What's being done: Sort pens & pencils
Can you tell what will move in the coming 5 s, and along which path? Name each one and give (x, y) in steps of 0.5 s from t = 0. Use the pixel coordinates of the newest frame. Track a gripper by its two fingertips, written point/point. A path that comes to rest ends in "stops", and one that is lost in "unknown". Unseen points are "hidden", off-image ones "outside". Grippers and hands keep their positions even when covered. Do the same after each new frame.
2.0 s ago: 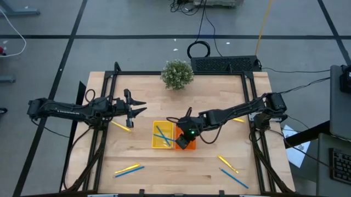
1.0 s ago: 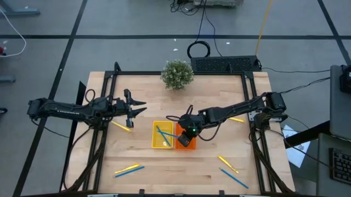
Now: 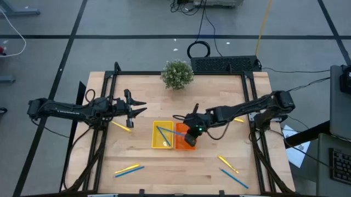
blue pencil: (173, 131) (179, 118) (176, 108) (172, 111) (171, 110) (171, 110) (172, 109) (172, 108) (172, 108) (165, 110) (158, 119)
robot's left gripper: (147, 104)/(147, 108) (147, 104)/(147, 109) (157, 106)/(157, 113) (171, 105)/(171, 117) (172, 103)/(171, 115) (172, 105)/(172, 109) (172, 107)/(172, 108) (172, 107)/(172, 107) (172, 107)/(172, 107) (166, 108)/(166, 109) (162, 124)/(162, 125)
robot's right gripper: (187, 136)/(187, 136) (191, 123)/(191, 123) (187, 115)/(187, 115) (181, 117)/(181, 117) (181, 117)/(181, 117) (181, 117)/(181, 117) (181, 117)/(181, 117) (181, 119)/(181, 115) (181, 121)/(181, 113) stops

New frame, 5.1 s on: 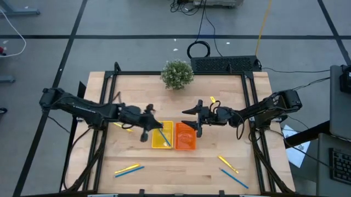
blue pencil: (157, 121) (163, 137) stops
robot's left gripper: (163, 127)/(163, 127) (164, 133)/(164, 133) (164, 132)/(163, 134) (159, 126)/(158, 132) (145, 106)/(147, 112) (140, 102)/(142, 108) stops
robot's right gripper: (182, 120)/(182, 112) (181, 121)/(182, 113) (181, 121)/(182, 113) (181, 121)/(182, 113) (182, 123)/(182, 114) (191, 109)/(193, 100) (195, 116)/(196, 107) (195, 116)/(196, 107) (200, 154)/(199, 146) (217, 175)/(219, 169) (224, 174)/(227, 170)

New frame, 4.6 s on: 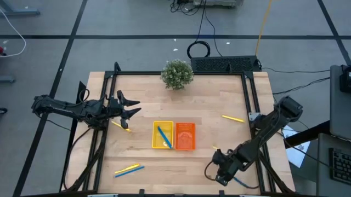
blue pencil: (234, 178) (234, 178) (234, 178) (234, 178) (234, 178) (235, 178) (230, 172) (225, 164) (206, 137) (188, 114) (187, 113)
robot's left gripper: (140, 102)/(141, 108) (140, 102)/(141, 108) (140, 102)/(141, 108) (140, 102)/(141, 108) (141, 103)/(142, 109) (141, 103)/(142, 109) (141, 103)/(142, 109) (141, 103)/(142, 109) (140, 102)/(142, 108) (154, 108)/(155, 114) (162, 104)/(162, 110)
robot's right gripper: (221, 176)/(223, 170) (223, 175)/(226, 170) (220, 171)/(223, 167) (217, 168)/(221, 164) (219, 165)/(220, 164) (219, 163)/(219, 163) (214, 159)/(214, 159) (211, 156)/(211, 156) (198, 127)/(198, 127) (184, 107)/(184, 107) (187, 106)/(187, 106)

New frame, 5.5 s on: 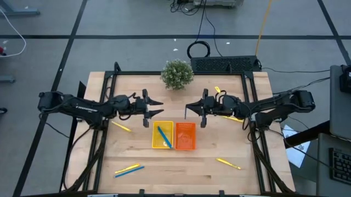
blue pencil: (185, 112) (181, 114) (181, 115) (181, 115) (181, 115) (181, 115) (180, 115) (174, 107) (158, 109) (153, 110) (157, 115)
robot's left gripper: (164, 104)/(164, 110) (179, 111)/(179, 117) (181, 113)/(181, 119) (181, 115)/(181, 121) (181, 115)/(181, 121) (181, 117)/(181, 118) (180, 117)/(180, 117) (172, 110)/(172, 111) (158, 110)/(158, 111) (155, 111)/(155, 112) (157, 116)/(157, 116)
robot's right gripper: (186, 105)/(186, 105) (183, 108)/(183, 108) (184, 109)/(184, 109) (185, 111)/(185, 111) (185, 111)/(185, 111) (185, 110)/(185, 110) (184, 112)/(184, 110) (186, 115)/(186, 106) (194, 117)/(194, 106) (202, 114)/(202, 104) (202, 114)/(202, 104)

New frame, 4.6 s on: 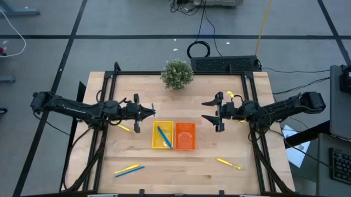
blue pencil: (153, 110) (157, 117) (166, 141) (166, 140) (167, 140) stops
robot's left gripper: (155, 111)/(155, 112) (159, 118)/(159, 119) (166, 140)/(166, 140) (166, 133)/(165, 134) (166, 131)/(165, 136) (160, 119)/(159, 126) (141, 104)/(142, 110) (138, 104)/(139, 110) (138, 103)/(139, 110) (139, 105)/(140, 111) (141, 105)/(142, 111)

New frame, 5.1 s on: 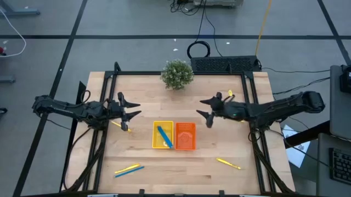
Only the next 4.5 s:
yellow pen: (233, 118) (233, 118) (233, 118) (233, 118) (233, 118) hidden (197, 107) (195, 106) (195, 106) (191, 127)
robot's left gripper: (141, 105)/(142, 111) (141, 105)/(142, 111) (141, 105)/(142, 111) (141, 105)/(142, 111) (141, 105)/(142, 111) (141, 105)/(142, 111) (141, 105)/(142, 111) (147, 108)/(148, 114) stops
robot's right gripper: (197, 110)/(200, 102) (230, 117)/(236, 111) (235, 122)/(241, 116) (237, 124)/(242, 119) (235, 123)/(236, 122) (226, 123)/(227, 123) (197, 112)/(198, 111) (194, 110)/(194, 109) (194, 110)/(194, 109) (191, 129)/(191, 128)

